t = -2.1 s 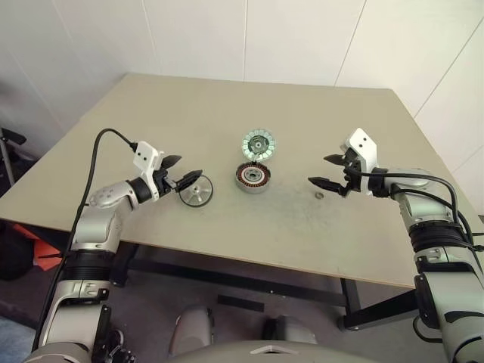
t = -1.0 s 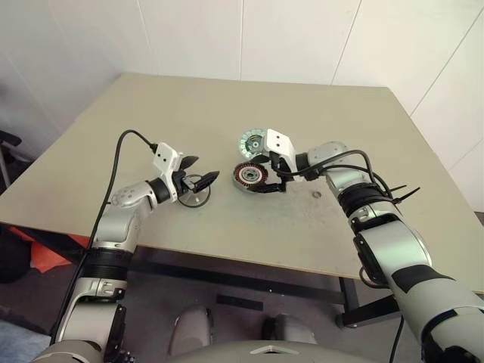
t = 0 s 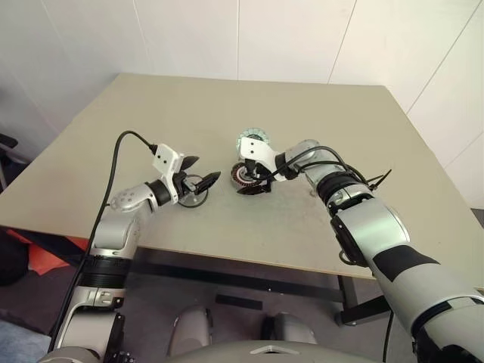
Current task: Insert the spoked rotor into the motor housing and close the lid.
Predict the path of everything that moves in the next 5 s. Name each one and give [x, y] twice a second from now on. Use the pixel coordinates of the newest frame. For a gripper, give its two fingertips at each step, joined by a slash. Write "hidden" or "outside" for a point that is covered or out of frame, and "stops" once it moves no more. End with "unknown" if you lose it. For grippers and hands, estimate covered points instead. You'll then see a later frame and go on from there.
motor housing with copper coils: [247, 178] [247, 178] [247, 178] [248, 177] [249, 177] [256, 177] [268, 178] [270, 181] [267, 185] [265, 188] [267, 190]
round lid with circuit board: [253, 144] [253, 144] [253, 144] [253, 143] [254, 143] [259, 143] [269, 143] [269, 146] [266, 149] [266, 153] [268, 154]
left gripper: [200, 157]/[222, 172] [198, 159]/[220, 174] [197, 159]/[218, 173] [194, 159]/[215, 173] stops
right gripper: [240, 166]/[237, 192] [246, 166]/[243, 193] [249, 172]/[247, 200] [251, 174]/[250, 197] [254, 175]/[253, 193] [262, 176]/[262, 191] [273, 177]/[274, 192] [275, 181]/[276, 196] [272, 184]/[274, 203] [272, 187]/[274, 214] [289, 160]/[282, 183]

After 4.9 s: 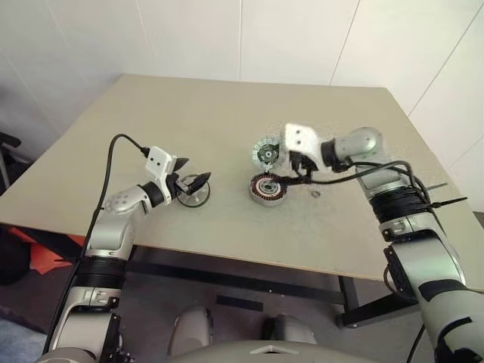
small metal ring: [315, 194] [313, 194] [315, 194] [315, 195] [316, 196] [311, 191] [289, 174] [270, 187] stops
right gripper: [278, 157]/[274, 181] [333, 175]/[315, 191] [318, 188]/[303, 204] [318, 186]/[304, 202] [318, 189]/[309, 198] [310, 187]/[307, 192] [289, 170]/[286, 174] [270, 183]/[267, 187] [269, 184]/[266, 188] stops

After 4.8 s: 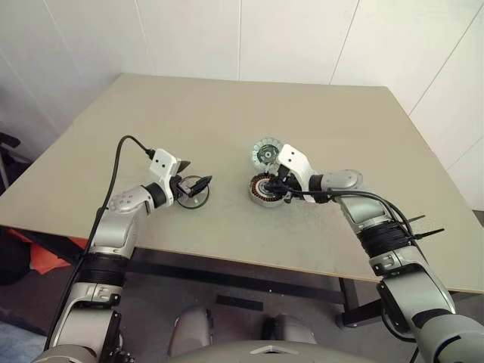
spoked rotor: [192, 192] [192, 192] [192, 192] [192, 192] [192, 192] [192, 192] [192, 192] [205, 191] [209, 191] [225, 167] [252, 145]
left gripper: [191, 162]/[213, 176] [190, 162]/[212, 176] [190, 162]/[212, 177] [190, 163]/[212, 177] [184, 169]/[198, 176] [179, 177]/[187, 178] [179, 191]/[183, 192] [198, 193]/[201, 193] [200, 193]/[203, 193] [216, 172]/[219, 172] [241, 152]/[245, 153]
right gripper: [267, 185]/[265, 188] [267, 185]/[264, 188] [266, 186]/[264, 189] [266, 187]/[264, 190] [268, 172]/[265, 175] [268, 163]/[266, 166] [268, 163]/[266, 166] [268, 163]/[266, 166] [275, 156]/[272, 159] [300, 146]/[298, 149] [311, 144]/[309, 146]

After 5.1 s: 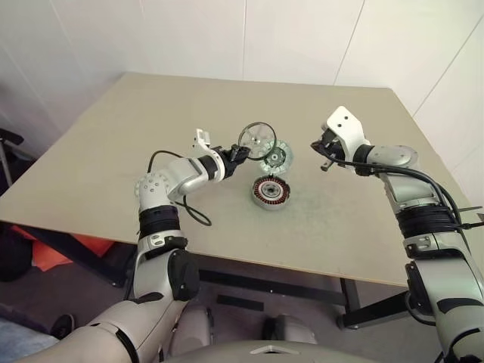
spoked rotor: [257, 141] [272, 155] [281, 172] [283, 178] [278, 184] [279, 185] [278, 189] [277, 191] [274, 191] [269, 190] [268, 190]
left gripper: [247, 148]/[250, 150] [260, 158]/[264, 163] [268, 175]/[272, 179] [270, 181]/[274, 185] [265, 185]/[268, 189] [265, 185]/[269, 189] [278, 179]/[264, 197] [275, 156]/[265, 172] [215, 149]/[227, 158] [221, 159]/[237, 169] [227, 164]/[241, 175]
right gripper: [312, 144]/[310, 146] [312, 145]/[310, 147] [312, 146]/[310, 149] [313, 147]/[311, 149] [313, 147]/[311, 149] [313, 146]/[311, 149] [313, 145]/[311, 147] [309, 147]/[307, 150] [280, 168]/[278, 171] [265, 181]/[263, 184] [267, 185]/[265, 188]

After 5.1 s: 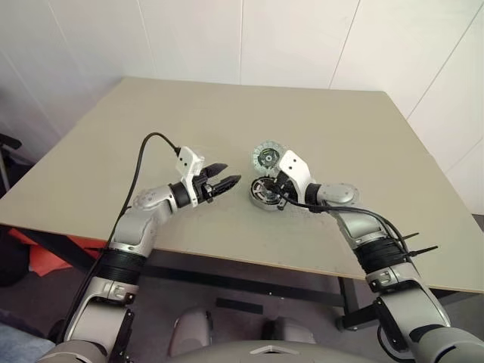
motor housing with copper coils: [268, 193] [268, 193] [267, 193] [268, 193] [268, 192] [267, 191] [262, 191] [251, 181] [244, 183] stops
round lid with circuit board: [269, 157] [269, 157] [269, 157] [270, 157] [291, 163] [290, 162] hidden [284, 187] hidden hidden [277, 175]
spoked rotor: [268, 190] [268, 190] [267, 190] [268, 190] [268, 189] [268, 189] [265, 188] [254, 178] [244, 180] stops
left gripper: [228, 165]/[241, 176] [226, 167]/[239, 179] [229, 168]/[242, 181] [230, 169]/[243, 181] [226, 169]/[239, 182] [225, 168]/[238, 180] [222, 175]/[236, 187] [221, 175]/[234, 188] [219, 175]/[233, 188] [207, 169]/[220, 180] [188, 162]/[202, 169]
right gripper: [268, 185]/[266, 188] [278, 176]/[275, 183] [280, 190]/[281, 203] [279, 189]/[287, 203] [277, 189]/[286, 204] [275, 189]/[284, 203] [267, 194]/[271, 206] [253, 182]/[250, 194] [245, 183]/[238, 194] [259, 159]/[250, 175] [291, 142]/[284, 153]

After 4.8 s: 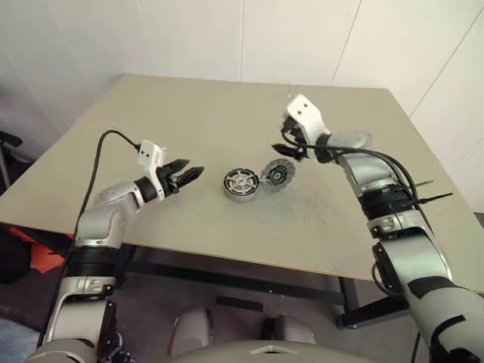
round lid with circuit board: [278, 175] [276, 175] [261, 175] [246, 175] [239, 183] stops
left gripper: [190, 160]/[204, 168] [185, 164]/[200, 170] [186, 160]/[200, 166] [186, 157]/[200, 163] [193, 161]/[206, 169] [202, 168]/[214, 176] [198, 170]/[211, 179] [197, 171]/[209, 180] [196, 171]/[209, 180] [195, 171]/[209, 180] [192, 174]/[206, 183]
right gripper: [281, 131]/[271, 146] [305, 160]/[303, 164] [275, 165]/[273, 169] [245, 171]/[242, 174] [240, 172]/[237, 175] [243, 167]/[239, 173] [243, 172]/[233, 187] stops

